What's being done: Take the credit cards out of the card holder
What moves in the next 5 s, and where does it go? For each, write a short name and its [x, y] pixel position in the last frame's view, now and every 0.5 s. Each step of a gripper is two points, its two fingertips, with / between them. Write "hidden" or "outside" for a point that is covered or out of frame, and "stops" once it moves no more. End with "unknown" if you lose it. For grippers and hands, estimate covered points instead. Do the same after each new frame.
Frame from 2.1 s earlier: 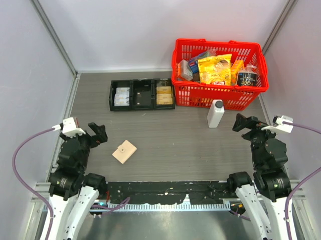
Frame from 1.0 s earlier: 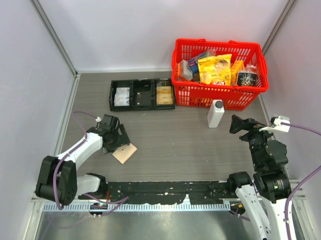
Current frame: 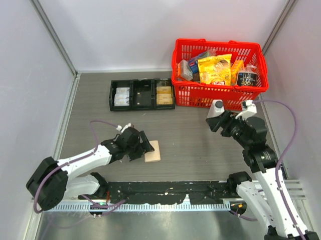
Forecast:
robot's left gripper: [141, 155]/[153, 149] [138, 154]/[150, 148] [142, 154]/[151, 149] [144, 154]/[150, 151] [147, 153]/[151, 151] [142, 154]/[150, 151] [144, 150]/[152, 150] [145, 149]/[153, 150] stops
robot's right gripper: [206, 119]/[218, 122] [169, 144]/[177, 144] [161, 146]/[167, 146] [158, 150]/[163, 151] [155, 149]/[159, 150] [157, 149]/[157, 149] stops

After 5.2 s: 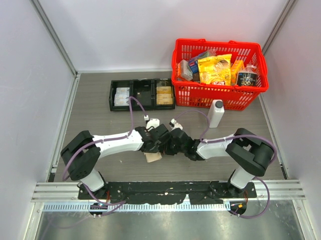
beige card holder: [152, 151] [154, 151] [154, 150] [153, 152] [148, 155] [146, 155] [148, 154] [155, 149] [157, 147] [158, 147] [162, 146]
robot's left gripper: [149, 150]/[152, 150] [146, 153]/[146, 153] [146, 152]/[146, 152] [145, 156]/[145, 156] [136, 157]/[136, 157] [131, 162]/[131, 162] [133, 160]/[133, 160] [143, 152]/[143, 152] stops
robot's right gripper: [159, 150]/[159, 150] [163, 150]/[163, 150] [165, 140]/[173, 140] [151, 151]/[163, 147] [144, 154]/[157, 148] [139, 157]/[152, 150] [148, 151]/[160, 145] [155, 149]/[168, 143] [151, 150]/[163, 144] [155, 148]/[166, 141] [169, 139]/[178, 136]

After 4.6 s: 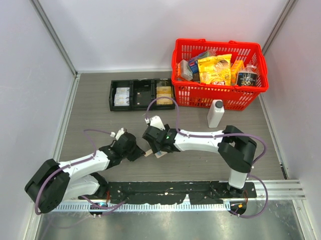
robot's left gripper: [144, 153]/[144, 153] [143, 153]/[143, 153] [133, 150]/[139, 147] [140, 145]/[148, 139] [145, 149]/[153, 143] [146, 146]/[154, 141] [146, 146]/[154, 141] [150, 146]/[158, 141] [161, 140]/[168, 136] [164, 139]/[171, 135] [156, 140]/[162, 138]
robot's right gripper: [157, 146]/[169, 140] [174, 140]/[180, 139] [172, 144]/[177, 143] [170, 143]/[174, 143] [170, 143]/[174, 143] [170, 142]/[174, 143] [170, 142]/[174, 143] [170, 143]/[174, 143] [169, 143]/[174, 143] [174, 142]/[183, 143] [169, 139]/[174, 139]

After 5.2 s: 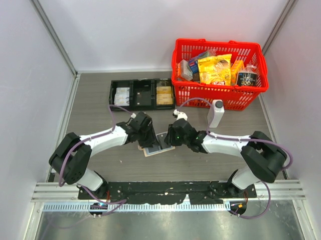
robot's left gripper: [153, 146]/[159, 144] [151, 147]/[156, 145] [157, 139]/[162, 136] [157, 140]/[162, 137] [158, 141]/[163, 138] [159, 140]/[162, 138] [159, 141]/[160, 140] [160, 141]/[160, 141] [158, 143]/[158, 143] [156, 144]/[159, 142] [156, 142]/[160, 140]

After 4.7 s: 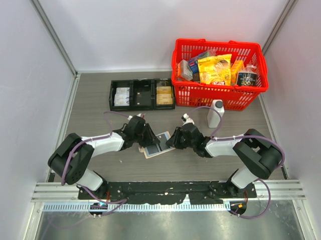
black credit card: [163, 142] [163, 142] [163, 142] [161, 143] [158, 145] [154, 146] [150, 146] [149, 146] [150, 148] stops
robot's left gripper: [155, 143]/[159, 141] [157, 142]/[160, 141] [158, 143]/[159, 142] [158, 142]/[158, 142] [155, 145]/[155, 145] [150, 149]/[150, 149] [147, 145]/[147, 145] [146, 146]/[146, 146] [146, 149]/[146, 149] stops
robot's right gripper: [167, 143]/[168, 143] [167, 143]/[168, 143] [166, 143]/[168, 143] [167, 143]/[168, 143] [167, 143]/[169, 143] [167, 143]/[169, 143] [167, 142]/[172, 142] [153, 147]/[162, 146] [153, 147]/[161, 146] [156, 147]/[163, 149] [149, 149]/[157, 147]

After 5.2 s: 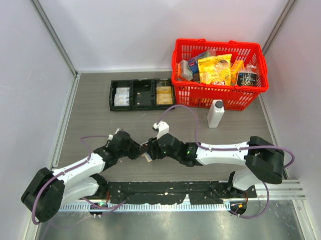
black credit card: [150, 149] hidden hidden hidden [149, 145] [149, 143] [145, 129] [142, 102] [144, 87] [146, 94] [145, 95]
robot's left gripper: [147, 149]/[147, 149] [147, 149]/[147, 149] [147, 149]/[147, 149] [141, 146]/[146, 138] [140, 142]/[146, 134] [144, 141]/[145, 139] [140, 131]/[140, 131] [135, 98]/[135, 98] [140, 83]/[140, 83] [143, 88]/[143, 88] [140, 94]/[145, 91]
robot's right gripper: [148, 151]/[156, 147] [151, 158]/[157, 152] [151, 156]/[154, 152] [154, 150]/[154, 150] [154, 147]/[154, 147] [154, 147]/[154, 147] [149, 152]/[156, 145] [163, 141]/[175, 136] [171, 139]/[184, 135] [176, 138]/[189, 135] [176, 140]/[189, 136]

